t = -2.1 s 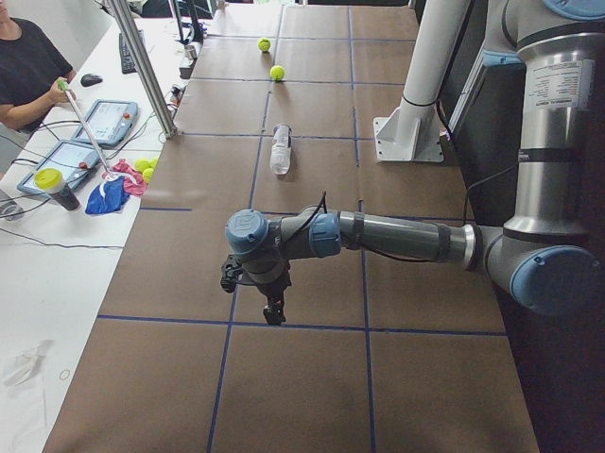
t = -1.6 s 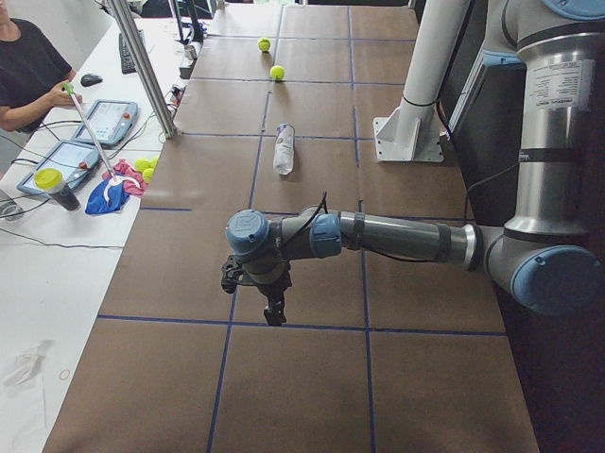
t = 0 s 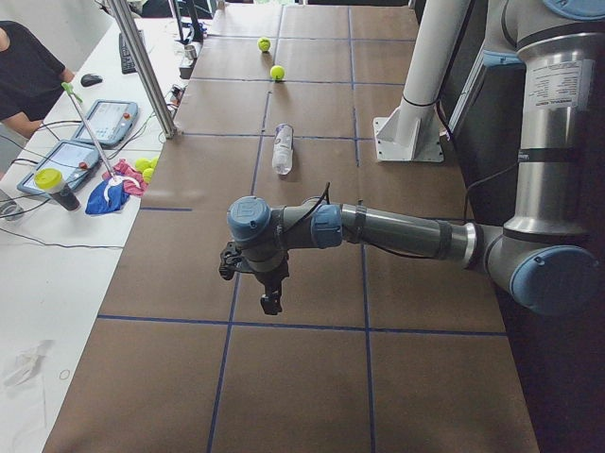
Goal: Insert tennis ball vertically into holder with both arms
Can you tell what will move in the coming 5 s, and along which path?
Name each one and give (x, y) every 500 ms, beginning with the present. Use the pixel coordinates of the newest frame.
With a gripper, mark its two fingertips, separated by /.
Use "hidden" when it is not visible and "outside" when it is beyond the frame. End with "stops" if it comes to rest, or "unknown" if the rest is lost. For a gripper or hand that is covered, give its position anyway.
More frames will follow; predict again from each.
clear tennis ball can: (283, 149) (283, 149) (283, 149) (283, 149) (283, 149) (283, 149) (283, 149) (283, 149) (282, 149) (282, 150) (280, 134)
robot's left gripper: (278, 309)/(285, 277) (270, 284)/(282, 255) (257, 225)/(277, 205) (259, 164)/(281, 154) (265, 132)/(287, 128) (266, 123)/(287, 123) (274, 126)/(294, 128) (274, 130)/(295, 133) (272, 138)/(292, 142) (273, 142)/(291, 145) (272, 127)/(287, 130)

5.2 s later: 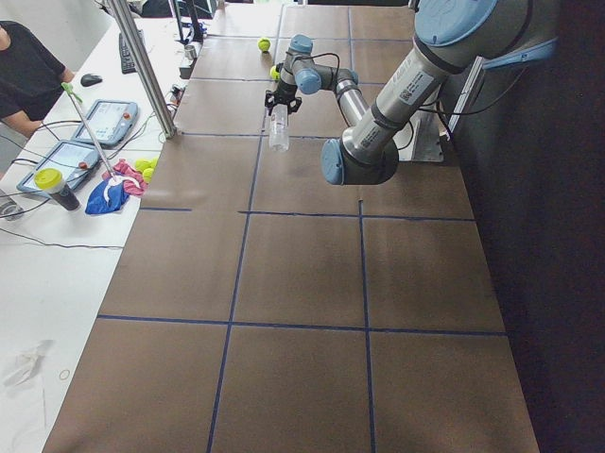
clear tennis ball can: (279, 126) (275, 103) (282, 105) (289, 108) (297, 112) stops
robot's left gripper: (270, 114)/(285, 117) (262, 86)/(277, 84) (272, 88)/(285, 82) (282, 98)/(294, 91) (286, 102)/(298, 94) stops
robot's right gripper: outside outside (292, 7)/(288, 0) (285, 18)/(280, 11) (276, 28)/(271, 21) (272, 36)/(268, 27) (273, 46)/(269, 37) (279, 64)/(274, 54) (282, 74)/(276, 63) (279, 77)/(273, 66) (278, 78)/(273, 68)

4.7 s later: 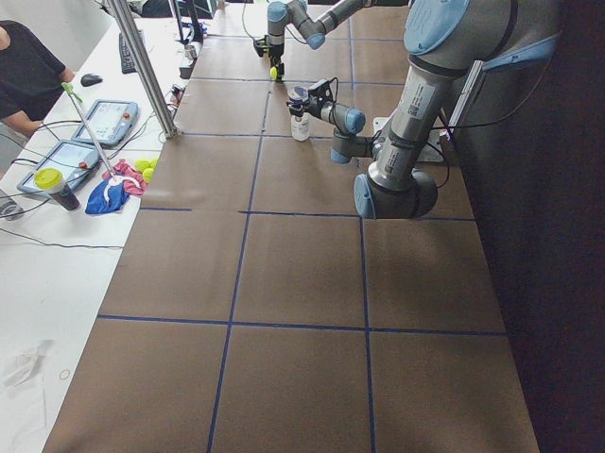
yellow tennis ball: (277, 73) (273, 66) (269, 59) (278, 65) (289, 72) (298, 86) (300, 131) stops
robot's right gripper: (279, 77)/(273, 67) (276, 77)/(272, 69) (270, 64)/(265, 57) (280, 57)/(277, 53) (294, 73)/(291, 69) (296, 81)/(293, 76) (298, 81)/(293, 74) (282, 67)/(279, 59) (264, 42)/(261, 31) (257, 39)/(251, 28) (259, 42)/(254, 31)

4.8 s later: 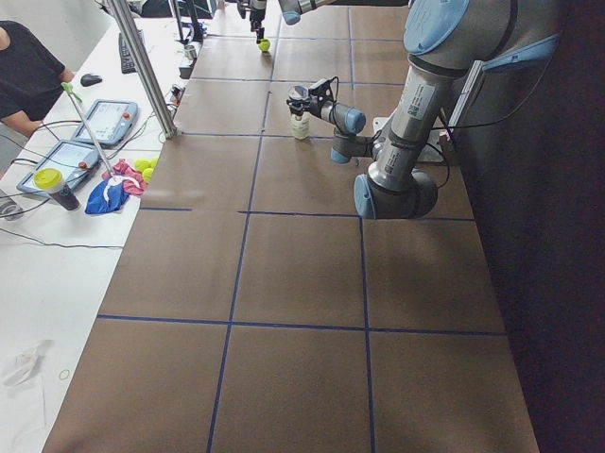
yellow tennis ball: (264, 44) (264, 44) (264, 44) (264, 44) (261, 41) (259, 31) (272, 44) (286, 56) (295, 67) (298, 74) (297, 79)
robot's right gripper: (258, 41)/(253, 30) (260, 44)/(255, 33) (263, 48)/(258, 37) (266, 51)/(260, 40) (262, 49)/(257, 41) (258, 36)/(254, 28) (273, 47)/(270, 40) (287, 63)/(284, 57) (295, 73)/(293, 67) (294, 82)/(292, 76) (294, 86)/(292, 79)

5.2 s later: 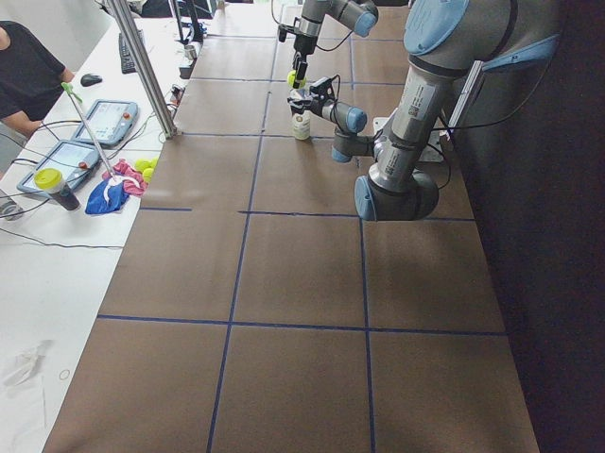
yellow tennis ball: (297, 80) (299, 99) (301, 118) stops
robot's left gripper: (288, 99)/(302, 90) (288, 99)/(302, 90) (288, 97)/(303, 87) (289, 84)/(306, 73) (279, 64)/(296, 52) (248, 90)/(263, 78) (216, 145)/(230, 129) (209, 220)/(221, 199) (211, 277)/(226, 252) (228, 295)/(235, 263) (251, 317)/(254, 283)
robot's right gripper: (295, 87)/(293, 79) (297, 86)/(294, 77) (291, 76)/(289, 67) (274, 47)/(272, 40) (265, 34)/(262, 25) (263, 22)/(260, 12) (269, 10)/(266, 1) (274, 5)/outside (281, 3)/outside (288, 5)/outside (297, 6)/outside

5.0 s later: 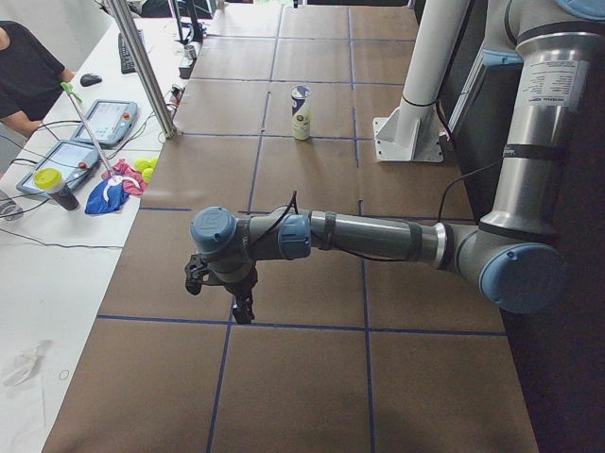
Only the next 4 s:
robot's left gripper: (251, 317)/(254, 283) (269, 332)/(271, 297) (283, 318)/(285, 285) (291, 308)/(294, 277) (291, 312)/(293, 280) (289, 316)/(290, 284) (289, 313)/(290, 281) (287, 310)/(289, 278) (283, 309)/(284, 277)
robot's right gripper: (297, 6)/outside (297, 6)/outside (297, 6)/outside (298, 6)/outside (301, 7)/outside (305, 8)/outside (308, 7)/outside (310, 6)/outside (312, 4)/outside

